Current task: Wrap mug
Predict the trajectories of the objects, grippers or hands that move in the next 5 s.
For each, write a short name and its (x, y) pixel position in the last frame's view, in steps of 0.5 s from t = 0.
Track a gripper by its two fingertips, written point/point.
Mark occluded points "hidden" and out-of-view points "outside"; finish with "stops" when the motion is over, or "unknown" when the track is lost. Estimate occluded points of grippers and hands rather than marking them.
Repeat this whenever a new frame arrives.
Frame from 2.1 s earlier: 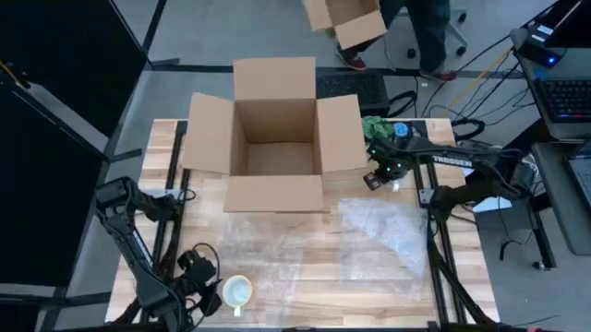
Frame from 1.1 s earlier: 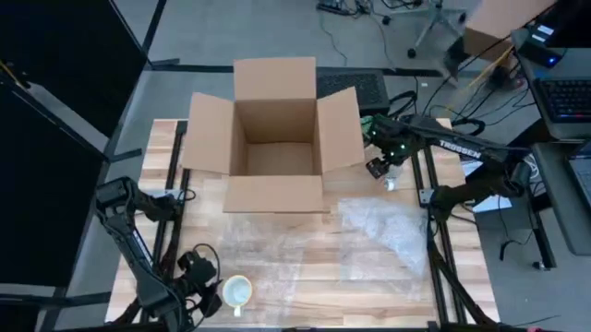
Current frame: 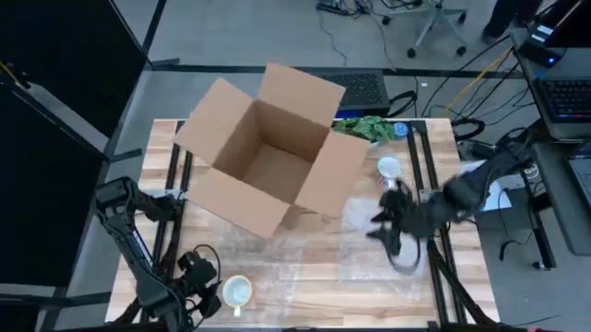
open cardboard box: (273, 151) (273, 151) (272, 148) (268, 125) stops
white mug with yellow rim: (237, 292) (237, 292) (237, 292) (237, 292) (237, 292) (240, 289) (255, 275) (266, 267) (267, 267) (270, 260) (276, 256)
clear bubble wrap sheet: (258, 272) (258, 272) (258, 272) (258, 272) (258, 272) (260, 268) (274, 262) (285, 260) (285, 259) (289, 257) (295, 256)
left gripper: (219, 279)/(222, 281) (219, 279)/(222, 281) (219, 279)/(222, 281) (219, 279)/(222, 281) (213, 287)/(216, 290) (211, 292)/(213, 295) (213, 289)/(216, 292) (218, 282)/(221, 285) (220, 275)/(223, 278) (225, 265)/(228, 268) (229, 261)/(232, 264)
right gripper: (366, 235)/(371, 219) (307, 282)/(309, 263) (274, 235)/(283, 219) (283, 211)/(287, 203) (284, 238)/(287, 226) (286, 253)/(287, 249) (304, 246)/(305, 243) (314, 245)/(315, 242) (311, 243)/(312, 239) (313, 244)/(314, 240) (317, 245)/(318, 241)

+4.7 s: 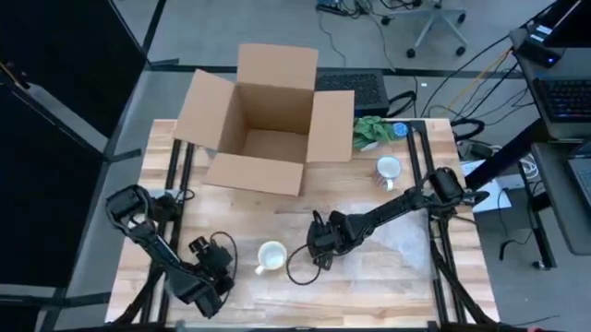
white mug with yellow rim: (272, 256) (280, 255) (284, 255) (286, 254) (290, 254) (292, 255) (293, 254) (295, 251) (289, 251) (282, 255) (274, 256)
clear bubble wrap sheet: (292, 255) (298, 256) (301, 257) (302, 261) (305, 264) (306, 265) (306, 265) (305, 264) (303, 264) stops
right gripper: (315, 245)/(316, 242) (318, 245)/(319, 241) (321, 246)/(322, 243) (327, 255)/(328, 252) (331, 258)/(332, 251) (318, 255)/(320, 245) (299, 252)/(303, 242) (294, 250)/(300, 243) (288, 250)/(294, 243) (283, 254)/(288, 247) (277, 255)/(283, 248)

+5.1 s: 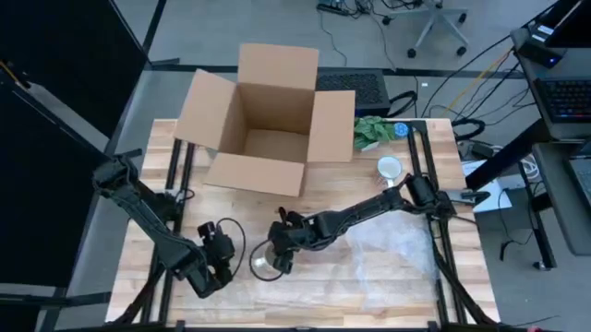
clear bubble wrap sheet: (299, 265) (298, 265) (298, 265) (298, 265) (298, 265) (298, 265) (298, 265) (296, 264) (290, 264) (283, 266) (279, 268)
left gripper: (228, 249)/(231, 252) (229, 250)/(232, 253) (229, 250)/(232, 253) (230, 250)/(233, 253) (231, 250)/(234, 253) (231, 250)/(234, 253) (231, 250)/(234, 253) (231, 250)/(234, 253) (233, 248)/(236, 252) (236, 241)/(240, 249) (242, 232)/(247, 246)
right gripper: (276, 255)/(282, 248) (272, 254)/(278, 245) (271, 243)/(278, 234) (306, 242)/(311, 230) (330, 237)/(334, 223) (334, 228)/(337, 216) (322, 224)/(324, 218) (294, 223)/(295, 220) (267, 234)/(267, 231) (257, 244)/(257, 242) (257, 252)/(257, 250)

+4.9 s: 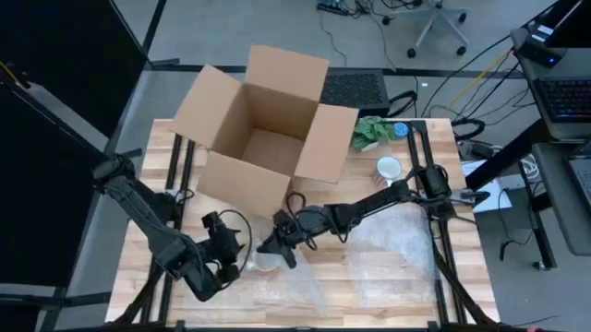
clear bubble wrap sheet: (279, 267) (279, 269) (280, 270) (280, 271) (280, 272) (280, 274) (274, 278) (272, 280) stops
left gripper: (240, 231)/(246, 245) (249, 236)/(253, 250) (257, 241)/(259, 254) (260, 245)/(262, 254) (262, 250)/(264, 254) (256, 253)/(258, 256) (245, 263)/(246, 266) (241, 268)/(242, 271) (239, 268)/(240, 270) (236, 265)/(237, 268) (233, 263)/(233, 266)
right gripper: (257, 252)/(257, 249) (258, 255)/(258, 253) (259, 258)/(258, 255) (259, 258)/(258, 255) (260, 259)/(258, 255) (268, 269)/(262, 259) (273, 259)/(270, 248) (266, 262)/(264, 253) (261, 263)/(258, 257) stops

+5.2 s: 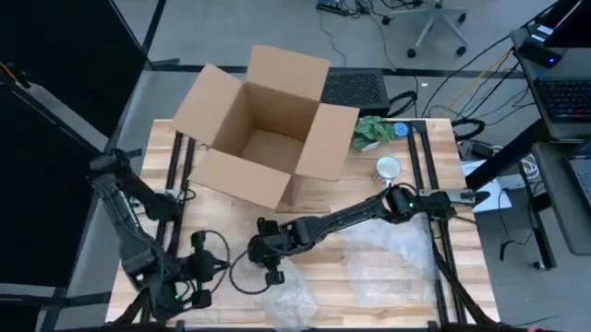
left gripper: (229, 264)/(229, 267) (225, 268)/(225, 271) (236, 258)/(239, 275) (242, 255)/(247, 272) (247, 252)/(256, 269) (253, 249)/(264, 267) stops
right gripper: (257, 262)/(256, 256) (257, 262)/(256, 256) (257, 262)/(256, 256) (258, 261)/(257, 255) (259, 260)/(258, 255) (260, 259)/(260, 254) (260, 258)/(260, 252) (261, 251)/(260, 240) (263, 261)/(261, 248) (264, 267)/(263, 255) (264, 262)/(263, 255)

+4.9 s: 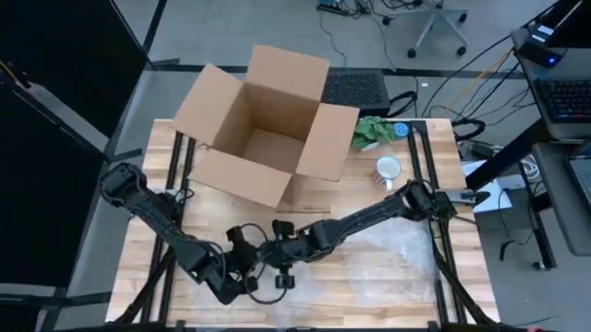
white mug with yellow rim: (261, 260) (263, 259) (263, 258) (264, 257) (264, 256) (266, 256) (267, 255) (270, 253) (273, 251) (276, 249) (278, 247)
left gripper: (256, 251)/(262, 262) (261, 255)/(266, 263) (264, 254)/(267, 263) (263, 251)/(268, 262) (261, 249)/(270, 261) (262, 248)/(270, 259) (263, 246)/(270, 258) (266, 245)/(272, 255) (269, 242)/(274, 252) (272, 240)/(277, 250) (272, 239)/(277, 247)
right gripper: (264, 265)/(263, 257) (264, 252)/(263, 247) (262, 255)/(261, 250) (263, 254)/(262, 249) (263, 253)/(262, 248) (269, 251)/(268, 244) (275, 249)/(273, 241) (278, 247)/(276, 238) (279, 245)/(278, 236) (281, 243)/(280, 234) (285, 240)/(284, 231)

